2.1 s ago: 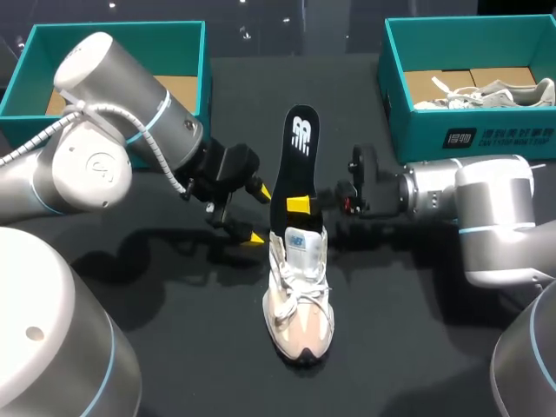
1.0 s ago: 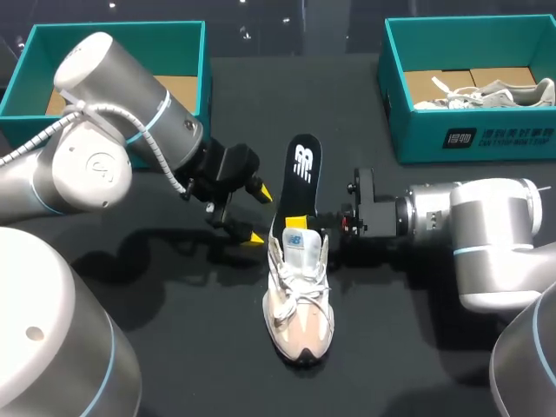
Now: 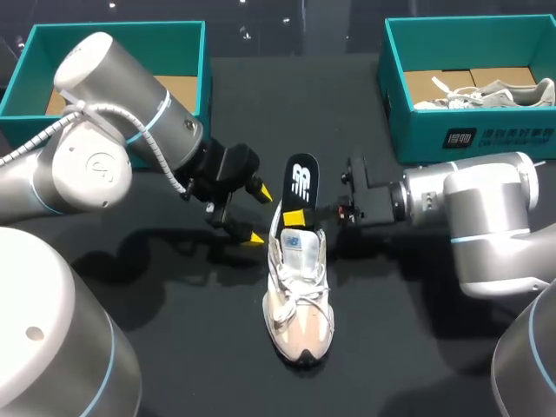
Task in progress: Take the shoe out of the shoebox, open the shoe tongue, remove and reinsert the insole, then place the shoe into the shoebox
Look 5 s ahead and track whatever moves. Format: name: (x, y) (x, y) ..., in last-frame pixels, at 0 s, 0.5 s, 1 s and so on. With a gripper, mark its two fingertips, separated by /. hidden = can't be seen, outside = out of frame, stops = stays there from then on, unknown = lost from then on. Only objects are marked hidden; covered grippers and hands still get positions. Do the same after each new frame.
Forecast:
black insole with white logo: (298, 237) (299, 243) (299, 243) (298, 262) (298, 267) (299, 272) (298, 278) stops
robot's left gripper: (267, 206)/(260, 243) (267, 206)/(260, 243) (267, 206)/(260, 243) (267, 206)/(260, 243) (267, 206)/(260, 243) (267, 206)/(260, 243) (267, 206)/(260, 243) (267, 206)/(260, 243) (267, 206)/(260, 243) (260, 199)/(251, 236) (232, 184)/(221, 221)
robot's right gripper: (283, 218)/(283, 218) (277, 221)/(279, 217) (289, 202)/(291, 200) (286, 223)/(286, 223) (284, 218)/(288, 215) (293, 214)/(293, 214) (286, 224)/(290, 223) (291, 214)/(291, 214) (287, 229)/(289, 229) (287, 219)/(296, 216) (313, 214)/(322, 213)

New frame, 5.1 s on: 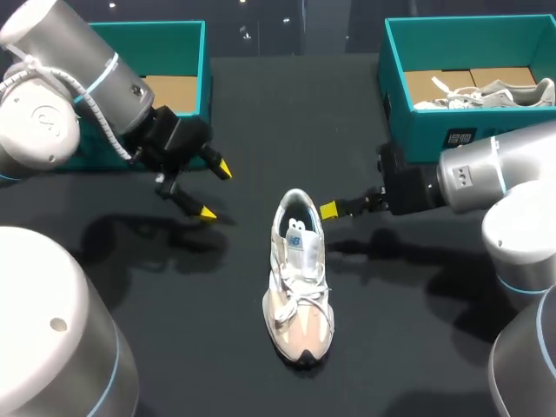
robot's left gripper: (226, 182)/(214, 218) (192, 167)/(174, 203) (172, 150)/(151, 186) (166, 144)/(138, 179) (150, 121)/(111, 150) stops
robot's right gripper: (320, 214)/(329, 213) (350, 195)/(361, 197) (370, 181)/(370, 181) (358, 183)/(358, 183) (329, 196)/(329, 196) (328, 204)/(328, 204) (312, 202)/(312, 202) (303, 208)/(303, 208) (307, 223)/(307, 223) (310, 231)/(310, 231) (310, 230)/(310, 230)

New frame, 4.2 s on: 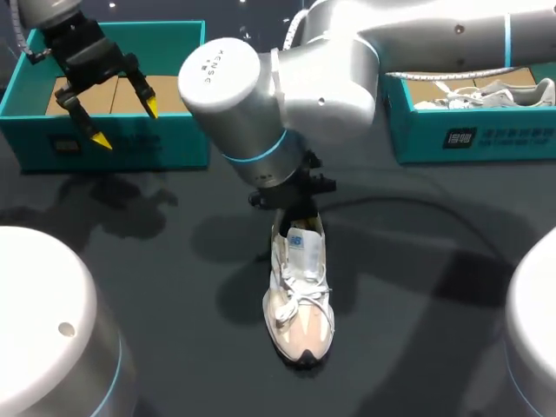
robot's right gripper: (308, 221)/(308, 221) (307, 235)/(307, 235) (314, 235)/(314, 235) (310, 247)/(310, 247) (302, 249)/(302, 249) (299, 250)/(299, 250) (300, 237)/(300, 237) (283, 246)/(310, 244) (271, 249)/(317, 247) (273, 252)/(321, 250) (275, 250)/(323, 245)

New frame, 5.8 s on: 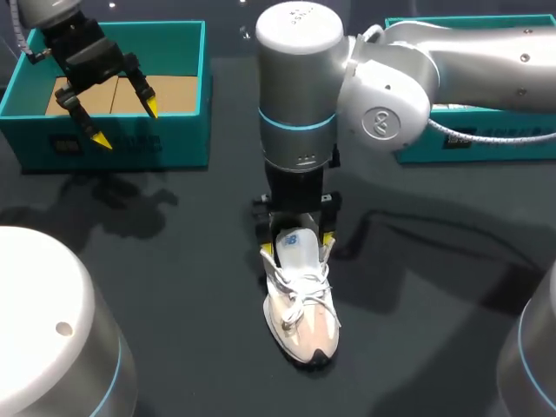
robot's right gripper: (270, 252)/(317, 243) (274, 259)/(323, 250) (276, 268)/(327, 261) (288, 282)/(319, 279) (293, 262)/(308, 258) (289, 251)/(303, 248) (286, 244)/(302, 239) (289, 240)/(305, 234) (284, 223)/(303, 203) (282, 238)/(295, 191) (283, 217)/(278, 170)

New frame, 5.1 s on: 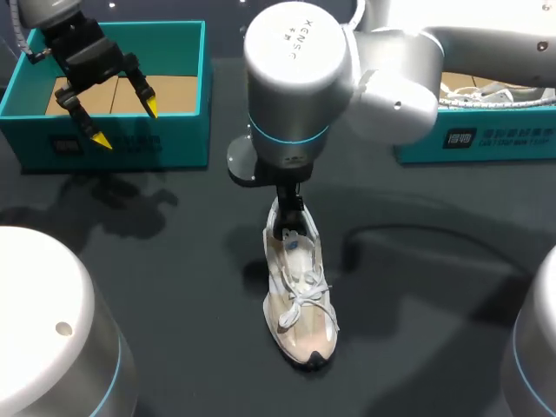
white and beige sneaker: (297, 281) (297, 281) (297, 281) (299, 281) (299, 281) (299, 281) (298, 270) (301, 256) (318, 234) (354, 193) (438, 115)
black insole with white logo: (297, 284) (297, 284) (297, 284) (299, 284) (299, 284) (299, 284) (298, 274) (301, 259) (318, 237) (337, 213) hidden
robot's right gripper: (286, 217)/(280, 171) (290, 213)/(284, 176) (289, 220)/(282, 188) (286, 218)/(281, 198) (282, 222)/(277, 203) (281, 225)/(277, 209) (281, 220)/(279, 212) (297, 186)/(296, 178) (308, 173)/(307, 164) (343, 123)/(341, 115) (415, 46)/(411, 39)

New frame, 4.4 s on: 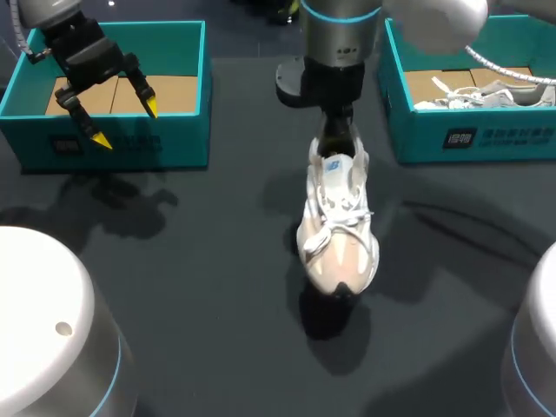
white and beige sneaker: (337, 208) (421, 130) (486, 76) (520, 53) (540, 29) (544, 11) (528, 9) (506, 15) (495, 25) (492, 27) (488, 34)
robot's right gripper: (331, 141)/(329, 133) (401, 57)/(398, 49) (467, 22)/(463, 15) (481, 14)/(477, 8) outside outside outside outside outside outside outside

